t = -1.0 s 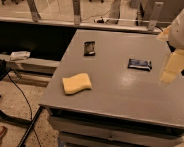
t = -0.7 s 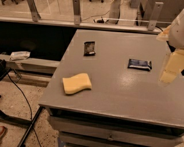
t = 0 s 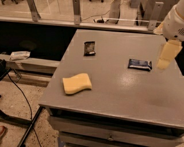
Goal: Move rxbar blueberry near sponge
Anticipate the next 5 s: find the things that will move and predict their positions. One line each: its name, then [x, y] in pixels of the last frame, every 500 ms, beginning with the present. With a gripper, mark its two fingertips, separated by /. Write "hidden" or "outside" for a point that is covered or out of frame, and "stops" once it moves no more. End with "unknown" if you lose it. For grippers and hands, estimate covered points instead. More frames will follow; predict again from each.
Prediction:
blue rxbar blueberry bar: [140, 65] [140, 65] [140, 65] [140, 65] [140, 65] [138, 61] [127, 58] [112, 58] [99, 62] [98, 69] [98, 73]
gripper with yellow fingers: [159, 71]/[154, 32] [156, 69]/[151, 37] [151, 71]/[148, 43] [146, 74]/[144, 51] [142, 73]/[142, 59] [141, 67]/[141, 57] [132, 64]/[131, 55] [118, 64]/[115, 54] [105, 67]/[101, 57] [106, 74]/[99, 59] [111, 79]/[97, 53]

